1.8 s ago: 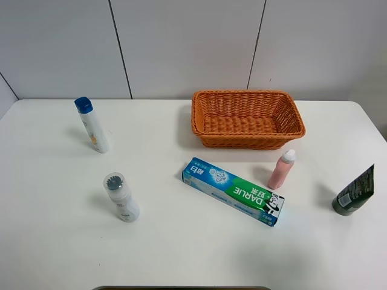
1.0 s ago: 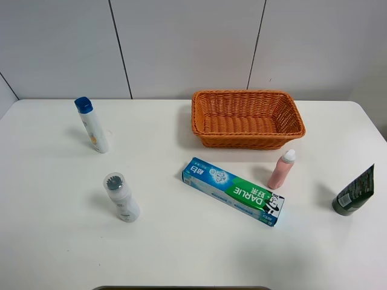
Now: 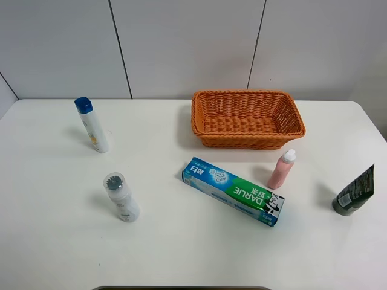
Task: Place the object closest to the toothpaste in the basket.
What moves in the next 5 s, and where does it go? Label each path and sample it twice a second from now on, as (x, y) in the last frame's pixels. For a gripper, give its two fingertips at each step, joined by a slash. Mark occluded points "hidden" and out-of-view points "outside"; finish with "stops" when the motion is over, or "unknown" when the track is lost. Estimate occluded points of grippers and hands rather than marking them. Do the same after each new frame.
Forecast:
black robot gripper: outside (347, 112)/(386, 146) (312, 115)/(362, 149) (291, 130)/(337, 159) (274, 143)/(316, 168) (269, 150)/(311, 174) (264, 157)/(305, 179) (262, 164)/(299, 183) (271, 169)/(290, 179) (272, 170)/(287, 177) (272, 168)/(287, 175)

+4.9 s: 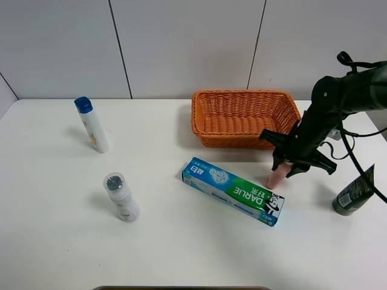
pink bottle with white cap: (282, 172) (283, 162) (287, 145) (295, 118) (286, 86) (273, 98) (260, 109) (249, 118) (248, 117) (240, 112) (227, 119)
black robot gripper: (272, 170)/(287, 177) (273, 159)/(288, 166) (277, 142)/(293, 149) (286, 116)/(304, 120) (277, 86)/(295, 88) (264, 98)/(281, 99) (252, 109)/(267, 110) (242, 118)/(255, 118) (240, 118)/(256, 118) (232, 117)/(263, 117) (230, 111)/(266, 110)

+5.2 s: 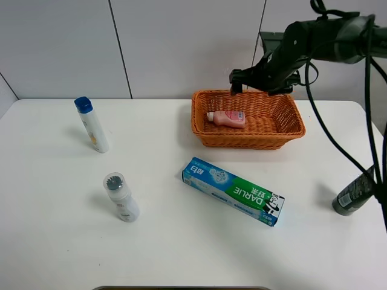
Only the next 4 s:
black robot gripper: (232, 95)/(269, 95) (260, 42)/(308, 44) (312, 1)/(379, 2) outside outside outside outside outside outside

